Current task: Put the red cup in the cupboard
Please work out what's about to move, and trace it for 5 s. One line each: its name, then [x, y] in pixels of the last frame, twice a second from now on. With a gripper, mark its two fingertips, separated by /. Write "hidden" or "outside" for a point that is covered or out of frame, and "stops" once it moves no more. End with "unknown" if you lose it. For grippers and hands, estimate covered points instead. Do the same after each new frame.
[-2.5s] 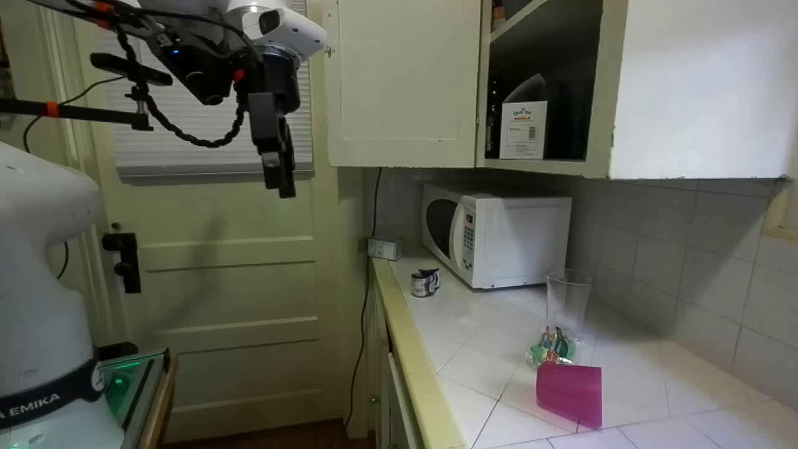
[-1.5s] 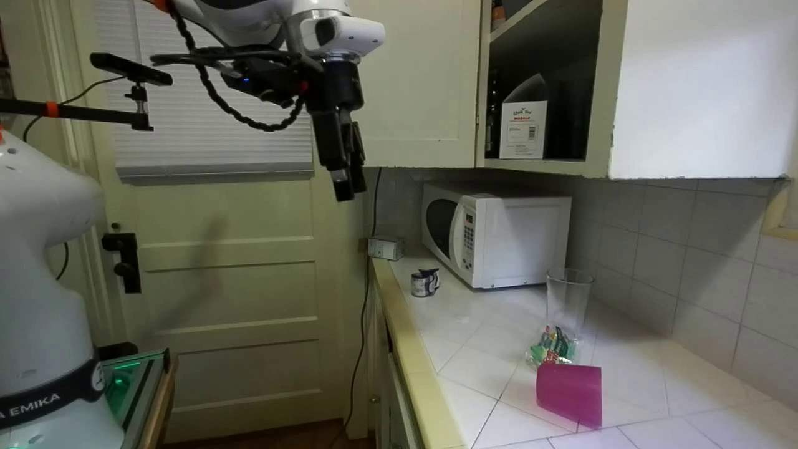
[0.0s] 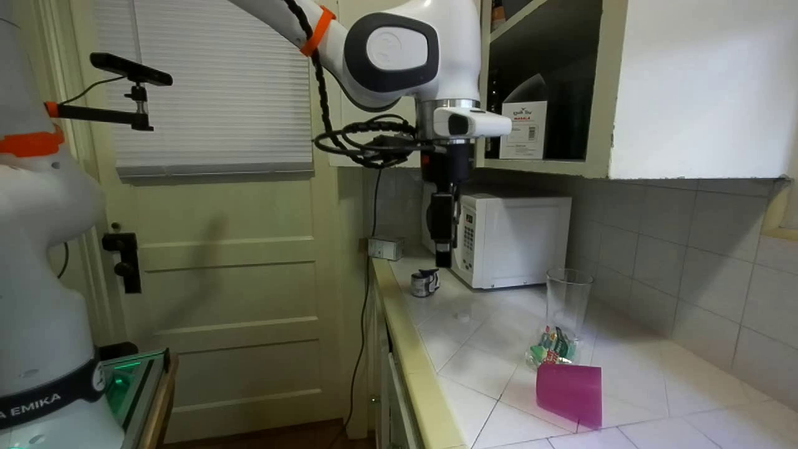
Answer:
pinkish-red plastic cup: [571, 393] [571, 393] [571, 393] [571, 393] [571, 393] [571, 393] [573, 393] [575, 393] [578, 393] [566, 370] [537, 318]
gripper: [445, 267]/[450, 250] [472, 303]/[485, 282] [493, 309]/[506, 285] [521, 332]/[532, 310] [532, 360]/[544, 335] [546, 372]/[553, 342] [555, 386]/[561, 354] [557, 389]/[561, 358] [554, 401]/[559, 378] [543, 383]/[546, 366] [517, 334]/[515, 326]

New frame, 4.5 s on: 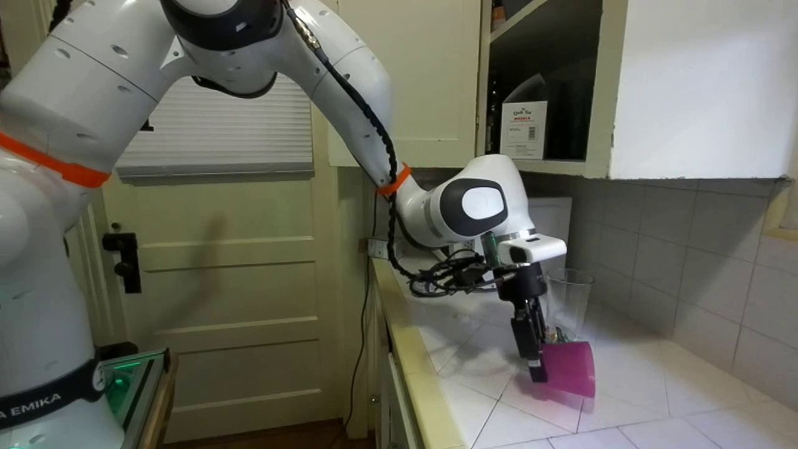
pinkish-red plastic cup: [565, 368] [536, 314] [527, 248] [492, 213] [480, 146] [497, 138] [511, 153] [522, 123] [541, 107] [551, 124] [561, 130]
gripper: [541, 380]/[543, 363] [516, 332]/[514, 324] [519, 270]/[508, 265] [489, 233]/[471, 234] [483, 148]/[462, 159] [498, 156]/[483, 159] [507, 179]/[496, 179] [525, 137]/[512, 143] [550, 121]/[535, 129] [560, 137]/[544, 146] [571, 143]/[554, 153]

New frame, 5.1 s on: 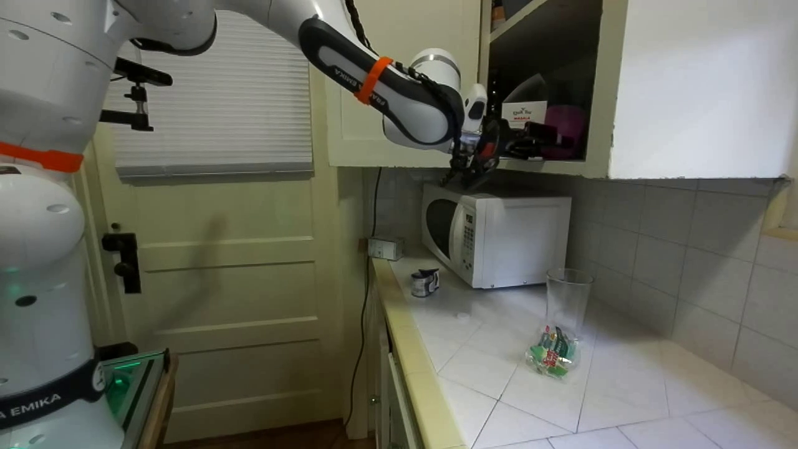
gripper: [571, 144]/[555, 153] [575, 146]/[559, 154] [573, 146]/[552, 155] [559, 151]/[538, 155] [507, 136]/[483, 143] [468, 129]/[438, 139] [470, 139]/[439, 135] [479, 118]/[453, 106] [522, 118]/[502, 90] [488, 120]/[475, 84] [482, 108]/[475, 69]

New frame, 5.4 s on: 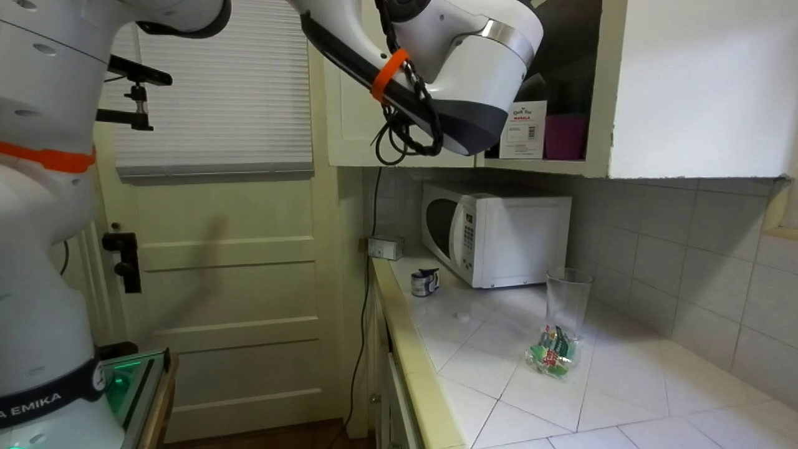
gripper: [472, 135]/[472, 95] [474, 131]/[475, 90] [472, 139]/[475, 98] [472, 134]/[475, 93] [482, 87]/[490, 40] [481, 77]/[486, 28] [481, 79]/[487, 30] [481, 105]/[491, 60] [482, 120]/[487, 78] [498, 94]/[492, 55] [515, 105]/[498, 77]

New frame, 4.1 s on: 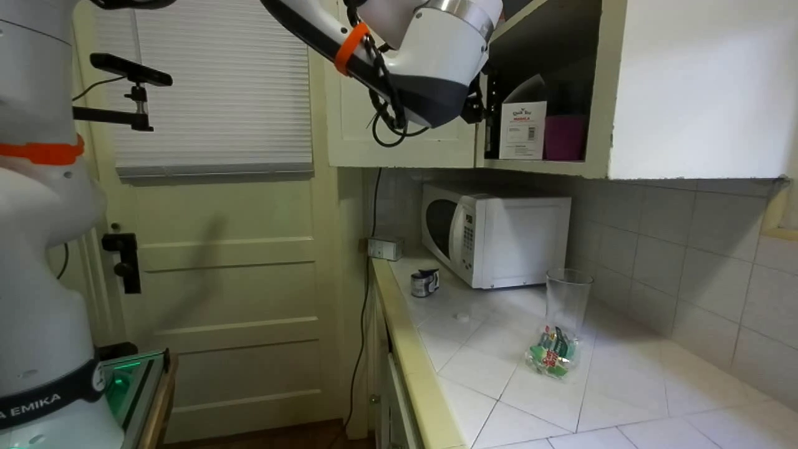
gripper: [487, 116]/[489, 75] [501, 95]/[492, 59] [521, 96]/[500, 74] [495, 59]/[463, 54] [484, 81]/[452, 78] [497, 79]/[457, 86] [499, 93]/[451, 113] [482, 95]/[437, 122] [480, 98]/[437, 128] [474, 100]/[436, 128] [489, 78]/[464, 107]

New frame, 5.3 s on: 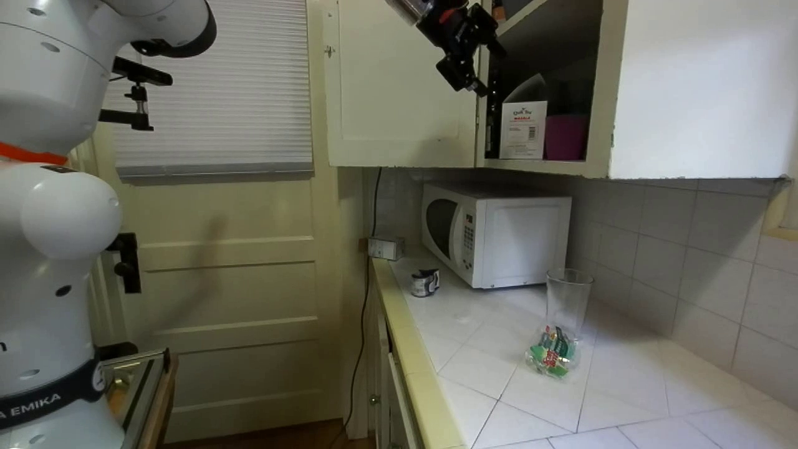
gripper: [504, 60]/[487, 94] [508, 69]/[493, 106] [518, 84]/[501, 121] [519, 91]/[501, 126] [528, 86]/[508, 122] [526, 94]/[505, 127] [530, 97]/[509, 131] [518, 103]/[500, 135] [517, 109]/[507, 128] [509, 96]/[508, 96] [508, 73]/[505, 78]

